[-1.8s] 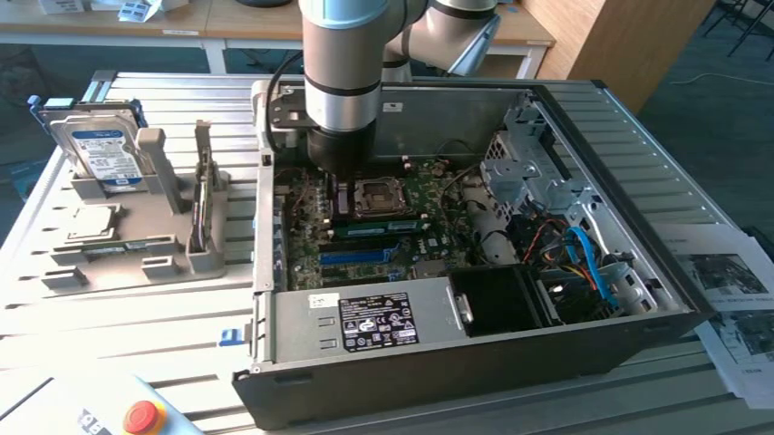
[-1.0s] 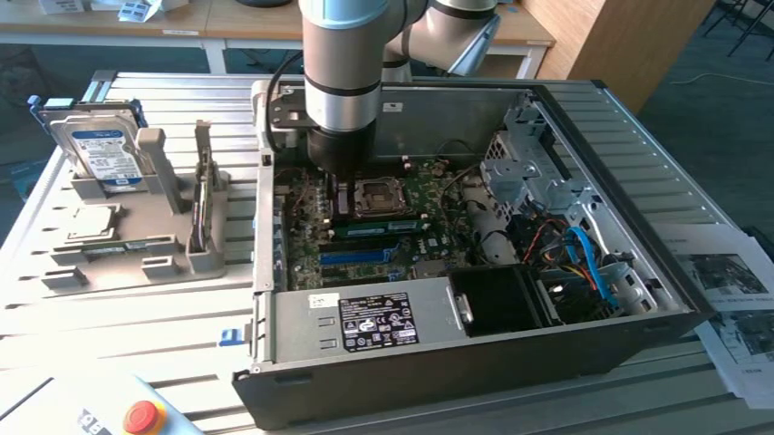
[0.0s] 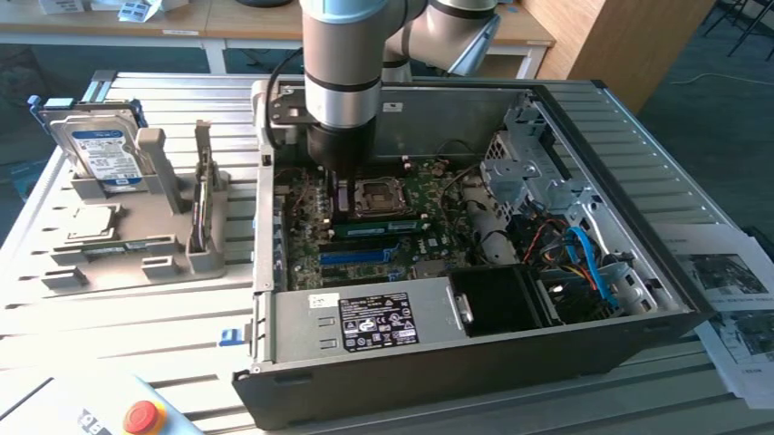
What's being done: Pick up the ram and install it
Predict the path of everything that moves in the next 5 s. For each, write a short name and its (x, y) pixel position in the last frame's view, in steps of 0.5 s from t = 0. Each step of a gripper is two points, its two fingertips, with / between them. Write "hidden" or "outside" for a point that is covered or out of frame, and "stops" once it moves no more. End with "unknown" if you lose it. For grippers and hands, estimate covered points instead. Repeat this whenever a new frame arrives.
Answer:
gripper: (339, 221)/(339, 221) (339, 217)/(339, 217) (339, 213)/(339, 213) (339, 212)/(339, 212) (343, 211)/(343, 212) (352, 211)/(352, 211) (362, 211)/(362, 211) (371, 210)/(371, 210) (379, 210)/(379, 210) (386, 209)/(386, 209) (387, 209)/(387, 209)

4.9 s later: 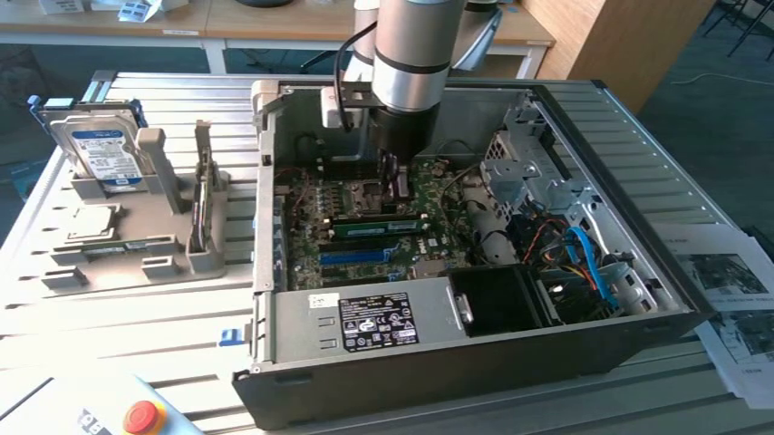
gripper: (387, 209)/(387, 209) (387, 207)/(387, 207) (388, 201)/(388, 201) (388, 194)/(388, 194) (389, 187)/(389, 187) (389, 179)/(389, 179) (390, 173)/(390, 173) stops

